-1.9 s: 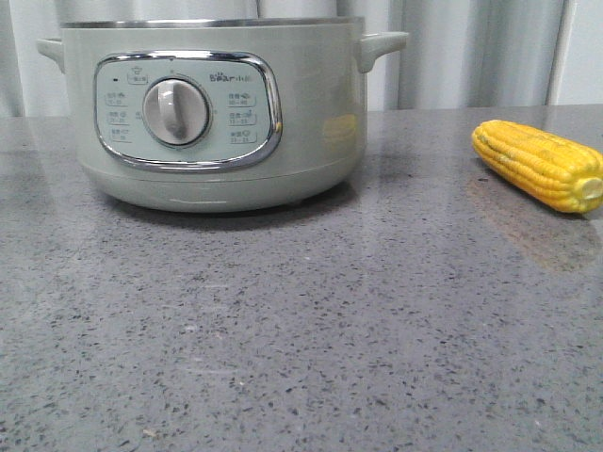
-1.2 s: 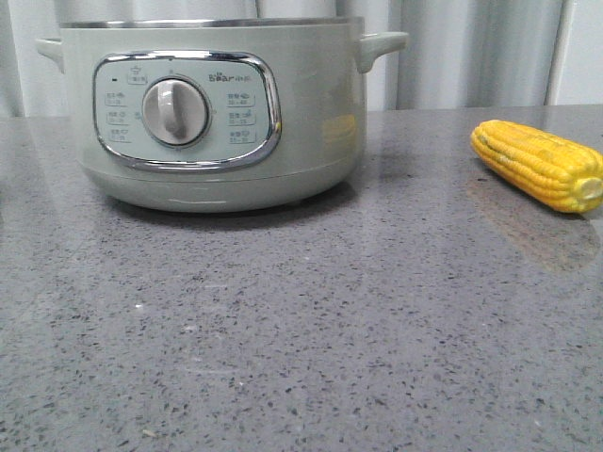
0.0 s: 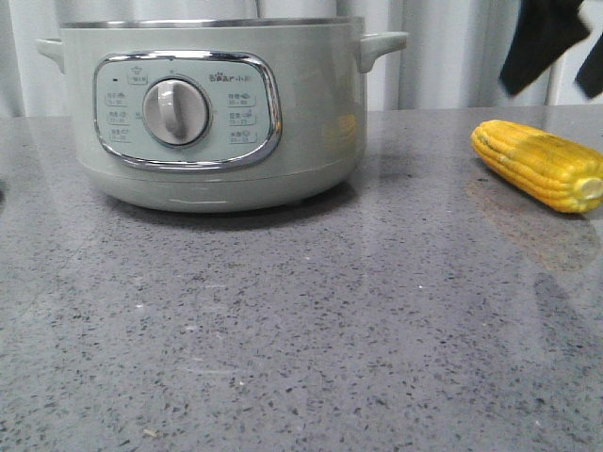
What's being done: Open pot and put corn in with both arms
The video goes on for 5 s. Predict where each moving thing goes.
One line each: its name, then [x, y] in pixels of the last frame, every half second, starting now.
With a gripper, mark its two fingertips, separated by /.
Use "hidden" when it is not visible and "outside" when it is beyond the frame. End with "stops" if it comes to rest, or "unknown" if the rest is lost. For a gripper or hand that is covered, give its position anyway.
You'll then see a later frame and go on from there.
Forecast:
yellow corn cob: [539, 165] [534, 91] [530, 40] hidden [224, 28] hidden hidden hidden hidden hidden hidden
right gripper: [509, 93]/[589, 96] [510, 60]/[579, 58] [514, 27]/[577, 23] outside outside outside outside outside outside outside outside

